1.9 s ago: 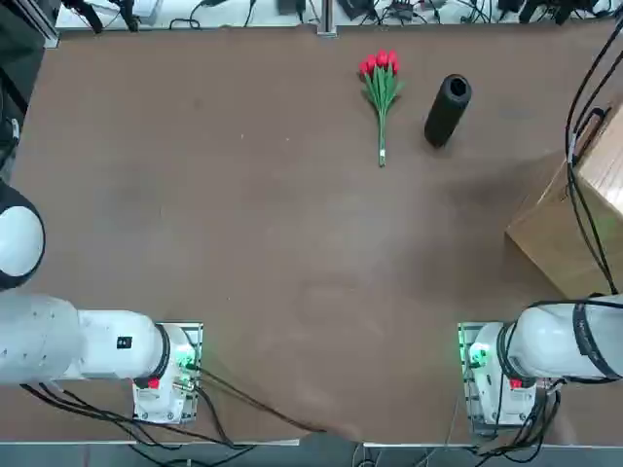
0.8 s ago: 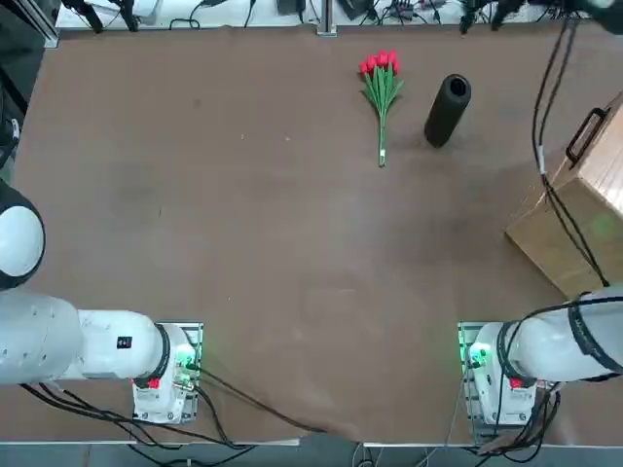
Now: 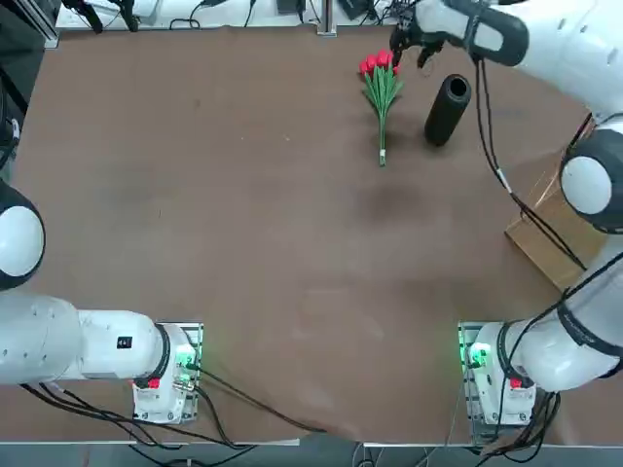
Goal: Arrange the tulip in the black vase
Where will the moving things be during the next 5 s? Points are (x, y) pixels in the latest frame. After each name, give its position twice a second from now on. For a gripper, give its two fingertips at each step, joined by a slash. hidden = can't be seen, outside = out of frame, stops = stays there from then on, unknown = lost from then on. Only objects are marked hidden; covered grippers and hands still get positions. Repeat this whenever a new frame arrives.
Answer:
red tulip bouquet: (382, 95) (382, 95) (382, 95) (382, 95) (382, 95) (382, 95) (382, 95) (382, 95) (386, 89) (401, 66) (431, 35)
right gripper: (394, 66)/(421, 67) (378, 94)/(402, 97) (376, 111)/(399, 113) (374, 117)/(396, 121) (373, 118)/(394, 123) (374, 123)/(392, 127) (374, 125)/(390, 128) (377, 126)/(387, 129) (380, 120)/(389, 122) (395, 94)/(403, 96) (425, 52)/(433, 54)

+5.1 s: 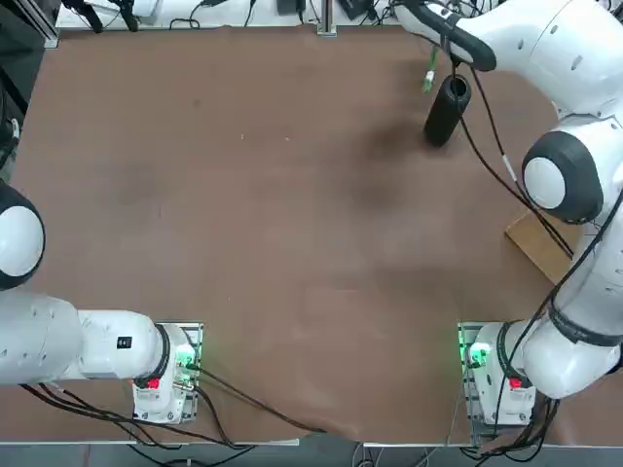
red tulip bouquet: (439, 27) (466, 19) (481, 14) (485, 14) (489, 14) (492, 14) (492, 15) (493, 16) (491, 19) (490, 25) (488, 32)
right gripper: (432, 42)/(440, 44) (459, 32)/(467, 34) (471, 28)/(478, 31) (474, 30)/(481, 33) (477, 31)/(483, 35) (479, 33)/(485, 36) (480, 33)/(485, 37) (480, 34)/(486, 38) (479, 39)/(485, 43) (476, 49)/(482, 53) (473, 58)/(478, 62)

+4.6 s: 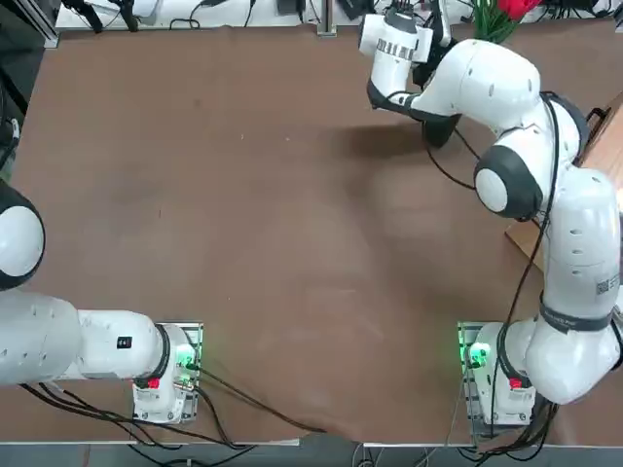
red tulip bouquet: (490, 27) (488, 34) (486, 41) (475, 60) (470, 68) (470, 68) hidden (470, 68) stops
right gripper: (475, 52)/(481, 55) (472, 60)/(477, 65) (469, 69)/(474, 74) (457, 69)/(463, 82) (442, 56)/(451, 77) (445, 37)/(457, 57) (454, 23)/(467, 42) outside outside outside (543, 34)/(580, 38)

